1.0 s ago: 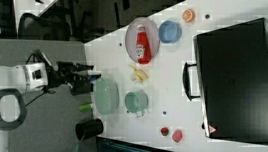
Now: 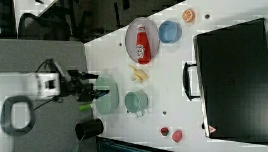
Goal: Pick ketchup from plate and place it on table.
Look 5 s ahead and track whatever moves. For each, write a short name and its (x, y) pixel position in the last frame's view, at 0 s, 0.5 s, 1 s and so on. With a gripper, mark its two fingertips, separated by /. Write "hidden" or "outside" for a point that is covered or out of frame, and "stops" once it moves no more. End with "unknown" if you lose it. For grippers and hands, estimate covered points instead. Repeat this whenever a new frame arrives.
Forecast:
red ketchup bottle: (143, 46) (143, 46) (143, 46) (143, 46) (143, 45) (143, 44) (143, 43) (139, 44) (128, 50) (116, 56) (112, 63)
black two-finger robot gripper: (109, 91)/(98, 76) (123, 80)/(116, 74) (135, 67)/(129, 66) (141, 50)/(136, 48) (149, 48)/(141, 46) (150, 46)/(142, 45) (149, 45)/(141, 44) (146, 46)/(138, 45) (136, 53)/(127, 53) (125, 60)/(116, 60) (121, 68)/(112, 68)

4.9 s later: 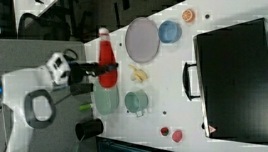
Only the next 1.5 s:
red ketchup bottle: (107, 61) (125, 70) (144, 80) (162, 89)
black two-finger robot gripper: (117, 66)/(108, 66) (132, 74)/(124, 74) (147, 81)/(139, 81) (161, 89)/(155, 89)

